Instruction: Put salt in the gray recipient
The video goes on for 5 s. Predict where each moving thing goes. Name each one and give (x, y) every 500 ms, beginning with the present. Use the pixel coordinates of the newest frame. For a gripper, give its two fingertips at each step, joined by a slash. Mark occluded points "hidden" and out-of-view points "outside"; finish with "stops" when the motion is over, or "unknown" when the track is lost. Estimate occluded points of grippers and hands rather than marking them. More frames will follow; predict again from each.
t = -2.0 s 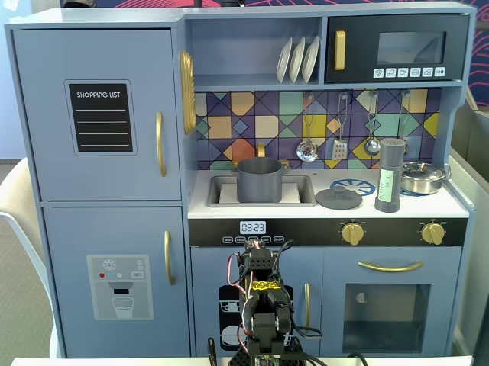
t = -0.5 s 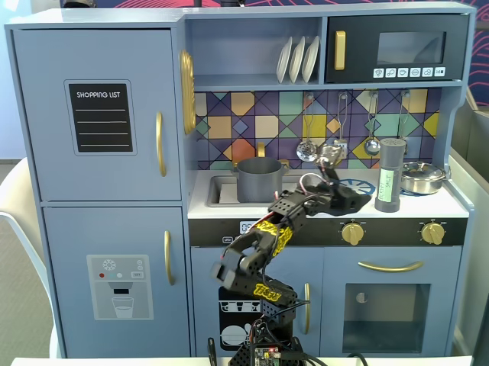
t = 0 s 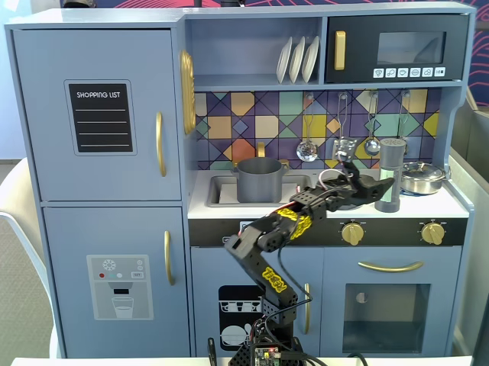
gray salt shaker: (390, 175) (390, 175) (393, 173) (359, 128) (264, 124) (245, 122) (243, 135) (244, 130) (243, 129) (242, 128) (263, 118)
black robot gripper: (394, 179)/(372, 177) (411, 176)/(382, 173) (410, 168)/(384, 165) (370, 129)/(348, 120) (264, 137)/(266, 108) (241, 133)/(252, 109) (234, 141)/(252, 125) (235, 137)/(254, 121) (234, 135)/(253, 119) (234, 136)/(251, 119) (259, 128)/(267, 107)

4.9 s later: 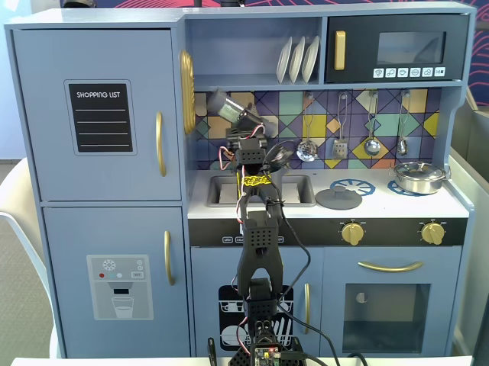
gray salt shaker: (243, 117) (342, 122) (380, 149) (381, 158) (390, 169) (389, 173) stops
black robot gripper: (236, 127)/(251, 106) (348, 130)/(330, 112) (395, 146)/(370, 141) (400, 152)/(372, 150) (407, 165)/(380, 162) (408, 168)/(380, 166) (409, 178)/(378, 176) (365, 203)/(341, 201) (290, 235)/(279, 234) (261, 257)/(255, 257) (261, 263)/(256, 263)

